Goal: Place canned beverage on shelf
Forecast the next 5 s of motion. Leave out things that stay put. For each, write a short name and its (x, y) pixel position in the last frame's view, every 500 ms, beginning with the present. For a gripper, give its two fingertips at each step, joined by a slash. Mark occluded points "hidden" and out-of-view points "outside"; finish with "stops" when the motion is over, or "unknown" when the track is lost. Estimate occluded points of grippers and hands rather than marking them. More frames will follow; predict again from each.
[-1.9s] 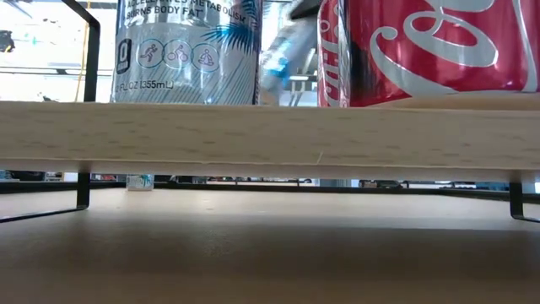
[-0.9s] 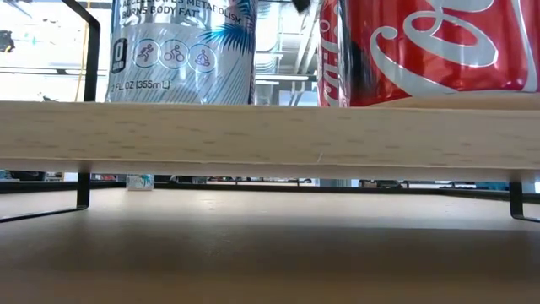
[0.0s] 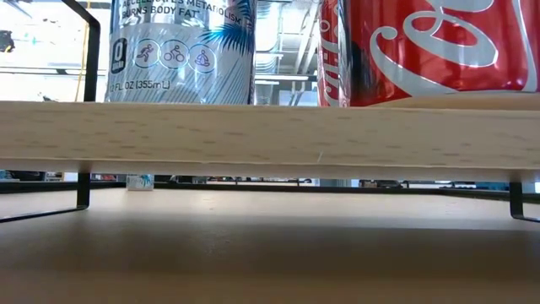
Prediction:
black robot gripper: (165, 25)/(211, 30) (143, 29)/(190, 30) (152, 25)/(202, 25) (207, 8)/(270, 8) (177, 8)/(245, 8) (172, 8)/(242, 8) (169, 8)/(240, 8) outside outside outside outside

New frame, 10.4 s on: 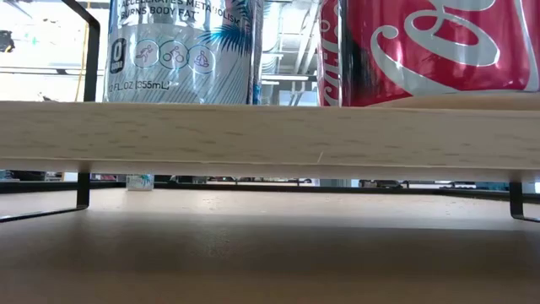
black robot gripper: outside outside outside outside outside outside outside outside (118, 127)/(173, 127) (122, 132)/(165, 132) (127, 139)/(154, 139)

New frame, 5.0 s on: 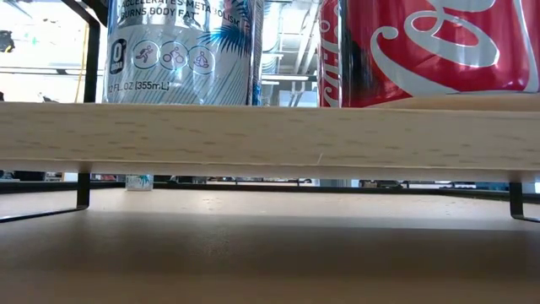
silver and blue Celsius can: (140, 158) hidden hidden hidden hidden (96, 44) (87, 35) (37, 13) (19, 30) (10, 35) (12, 35)
black robot gripper: (127, 139)/(154, 139) (128, 110)/(156, 110) (131, 68)/(160, 68) (127, 38)/(162, 38) (103, 24)/(147, 24) (79, 10)/(131, 10) outside outside outside outside outside

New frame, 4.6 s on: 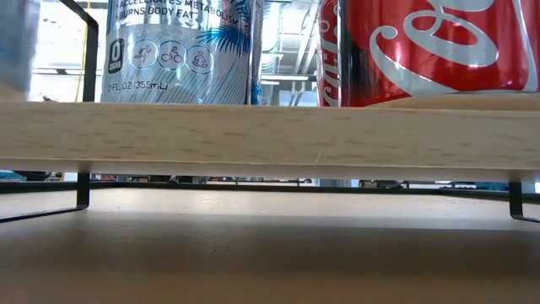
silver and blue Celsius can: (8, 35) (13, 35) (8, 38) (10, 41) stops

